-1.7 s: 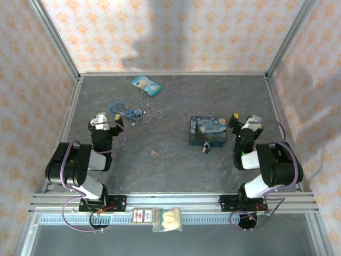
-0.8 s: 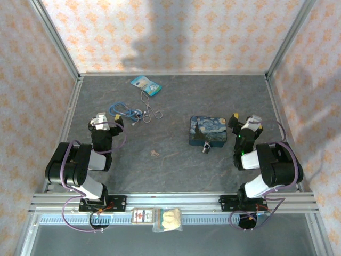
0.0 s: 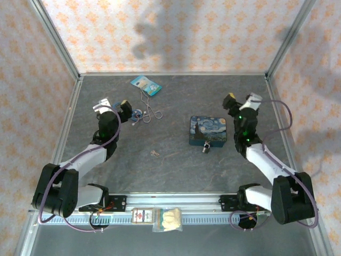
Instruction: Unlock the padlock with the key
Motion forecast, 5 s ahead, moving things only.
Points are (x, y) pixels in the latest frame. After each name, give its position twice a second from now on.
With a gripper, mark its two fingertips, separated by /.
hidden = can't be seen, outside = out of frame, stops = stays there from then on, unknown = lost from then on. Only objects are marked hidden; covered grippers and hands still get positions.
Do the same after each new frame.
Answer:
small silver keys on ring: (155, 154) hidden hidden hidden hidden (168, 141) (170, 125) (169, 113) (170, 112) (170, 114) (171, 119)
robot's left gripper: (107, 108)/(124, 102) (105, 123)/(118, 112) (98, 127)/(110, 115) (98, 127)/(110, 115) (103, 124)/(114, 113) (122, 122)/(132, 114) (151, 127)/(156, 126) (164, 121)/(170, 124) (170, 113)/(173, 115) (172, 118)/(172, 118) (172, 121)/(172, 121)
robot's right gripper: (232, 95)/(248, 102) (158, 126)/(169, 123) (145, 149)/(151, 146) (150, 151)/(155, 149) (155, 151)/(155, 151) (166, 144)/(166, 144) (171, 117)/(171, 117) (170, 109)/(170, 109) (171, 108)/(171, 108) (172, 108)/(174, 110) (174, 107)/(180, 107)

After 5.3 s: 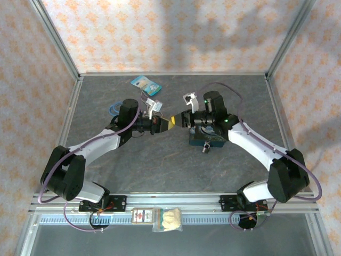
small silver keys on ring: (171, 122) (171, 123) (172, 125) (176, 116) (174, 113) (171, 111) (171, 109) (172, 109) (173, 118) stops
robot's left gripper: (174, 124)/(174, 124) (173, 129)/(173, 129) (166, 119)/(171, 122) (159, 117)/(164, 115) (166, 112)/(167, 110) (168, 113)/(169, 111) (169, 112)/(169, 112) (170, 107)/(170, 107) (172, 117)/(172, 117) (171, 117)/(171, 117) (163, 108)/(169, 110)
robot's right gripper: (172, 119)/(175, 117) (172, 121)/(173, 121) (174, 121)/(174, 121) (181, 116)/(181, 116) (177, 111)/(177, 111) (174, 111)/(174, 111) (175, 111)/(175, 111) (176, 110)/(180, 109) (174, 120)/(176, 118) stops

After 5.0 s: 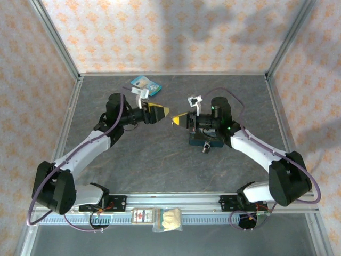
small silver keys on ring: (173, 120) (172, 113) (172, 112) (170, 113) (169, 114) (168, 114) (167, 114) (157, 112) (157, 112) (158, 114) (160, 116)
blue Starry Night tin box: (208, 131) (208, 131) (208, 131) (208, 131) (208, 131) (208, 131) (208, 131) (208, 131) (208, 131) (195, 131) (182, 130)
small metal padlock: (206, 148) (206, 148) (206, 148) hidden hidden hidden hidden (206, 148) (206, 148) (197, 146) (189, 145)
robot's left gripper: (162, 107)/(169, 110) (158, 109)/(161, 104) (165, 111)/(166, 104) (168, 110)/(168, 105) (168, 110)/(169, 106) (169, 109)/(169, 109) (164, 107)/(164, 107) (152, 103)/(152, 103) (154, 104)/(154, 104) (157, 106)/(157, 106) (159, 109)/(159, 109)
robot's right gripper: (174, 119)/(174, 119) (176, 115)/(176, 115) (176, 112)/(176, 112) (172, 117)/(172, 117) (174, 116)/(174, 116) (174, 116)/(174, 116) (167, 122)/(175, 114) (194, 104)/(209, 103) (216, 119)/(230, 124) (210, 128)/(223, 133) (188, 122)/(200, 125)

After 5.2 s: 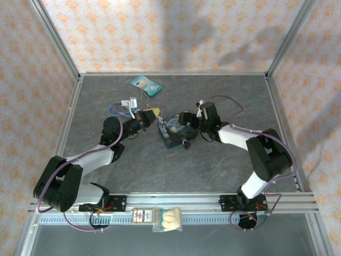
small silver keys on ring: (161, 117) (163, 117) (166, 116) (168, 115) (169, 117) (170, 118) stops
robot's left gripper: (159, 109)/(159, 109) (165, 107)/(165, 107) (170, 107)/(170, 107) (170, 106)/(170, 106) (170, 107)/(170, 107) (170, 108)/(170, 108) (164, 106)/(165, 107) (170, 112)/(171, 112) stops
robot's right gripper: (181, 118)/(194, 121) (178, 105)/(187, 103) (170, 115)/(172, 113) (170, 118)/(171, 117) (170, 117)/(170, 116) (170, 116)/(170, 116) (172, 119)/(172, 119) stops

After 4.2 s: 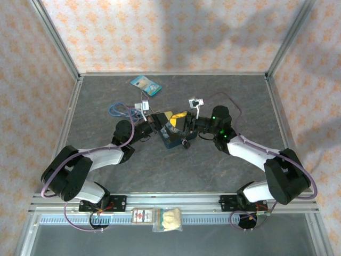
small silver keys on ring: (171, 119) (171, 119) (171, 119) (173, 118) (185, 113) (204, 113) (206, 119) (205, 121) (204, 121) (199, 129) (190, 139)
blue Starry Night tin box: (177, 130) (177, 130) (177, 130) (177, 130) (177, 130) (178, 128) (177, 123) (177, 122) (178, 120) (177, 118) (179, 116)
small metal padlock: (186, 144) (186, 144) (186, 144) (186, 144) (186, 144) (187, 144) hidden hidden hidden (182, 132) (186, 128)
robot's left gripper: (171, 113)/(171, 113) (171, 112)/(171, 112) (171, 112)/(171, 112) (170, 111)/(171, 111) (165, 110)/(168, 110) (181, 147)/(188, 148) (172, 135)/(182, 134) (170, 137)/(180, 135) (177, 134)/(181, 134) (182, 132)/(182, 132) (187, 127)/(187, 127)
robot's right gripper: (171, 120)/(173, 118) (171, 121)/(172, 119) (172, 121)/(172, 120) (172, 120)/(173, 120) (179, 117)/(179, 117) (207, 117)/(207, 117) (209, 121)/(209, 121) (206, 123)/(206, 123) (205, 123)/(205, 123) (200, 135)/(200, 135) (191, 142)/(191, 142)

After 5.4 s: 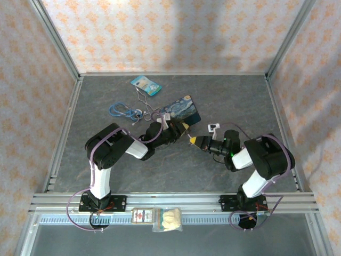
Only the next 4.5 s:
small silver keys on ring: (190, 138) (190, 137) (189, 137) (188, 136) (188, 135) (187, 134) (187, 133) (187, 131) (188, 129) (187, 128)
small metal padlock: (186, 127) (185, 127) (184, 126) (184, 126) (184, 125) (183, 125) (183, 124) (183, 122) stops
robot's right gripper: (191, 140)/(191, 140) (191, 139)/(191, 139) (190, 138)/(190, 138) (190, 137)/(190, 137) (188, 135)/(188, 135) (189, 134)/(189, 134) (190, 134)/(190, 134) (189, 132)/(189, 132) (190, 130)/(190, 130) (189, 129)/(189, 129)

